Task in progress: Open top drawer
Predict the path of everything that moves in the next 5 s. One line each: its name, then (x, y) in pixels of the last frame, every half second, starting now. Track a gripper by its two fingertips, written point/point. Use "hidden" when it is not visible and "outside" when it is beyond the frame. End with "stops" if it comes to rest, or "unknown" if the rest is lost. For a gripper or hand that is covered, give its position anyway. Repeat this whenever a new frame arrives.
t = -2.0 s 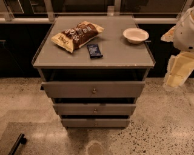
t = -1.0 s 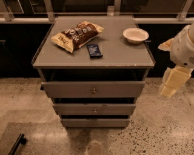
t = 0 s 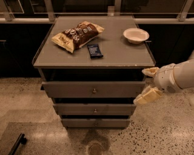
robot gripper with yellow fingers: (142, 71)/(135, 103) (138, 81)/(135, 92) (136, 85)/(136, 87) (134, 88)/(134, 90) (131, 87)/(131, 89) (128, 80)/(128, 82) (127, 77)/(127, 79) (123, 76)/(123, 78) (119, 73)/(119, 74) (117, 74)/(117, 76) (115, 75)/(115, 77)

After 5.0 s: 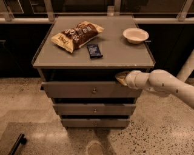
gray drawer with metal knob: (94, 84) (94, 84) (94, 85) (94, 85) (94, 86) (94, 87) (93, 88) (93, 90) (93, 91) (93, 92) (93, 93)
robot gripper with yellow fingers: (115, 75)/(115, 77) (114, 75)/(114, 77) (114, 75)/(113, 77) (113, 76)/(113, 77) (113, 76)/(113, 78) (114, 78)/(113, 80) (116, 81)/(115, 83) (115, 86)/(115, 88) (115, 88)/(114, 90) (113, 90)/(113, 92) (113, 91)/(112, 93)

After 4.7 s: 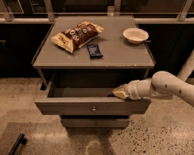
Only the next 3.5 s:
gray drawer with metal knob: (93, 93) (93, 94) (93, 95) (93, 96) (93, 96) stops
robot gripper with yellow fingers: (113, 91)/(112, 92) (113, 92)/(112, 93) (113, 94)/(113, 95) (114, 96)/(114, 97) (115, 97)/(115, 99) (117, 96)/(116, 98) (117, 96)/(116, 98) (119, 93)/(114, 102)

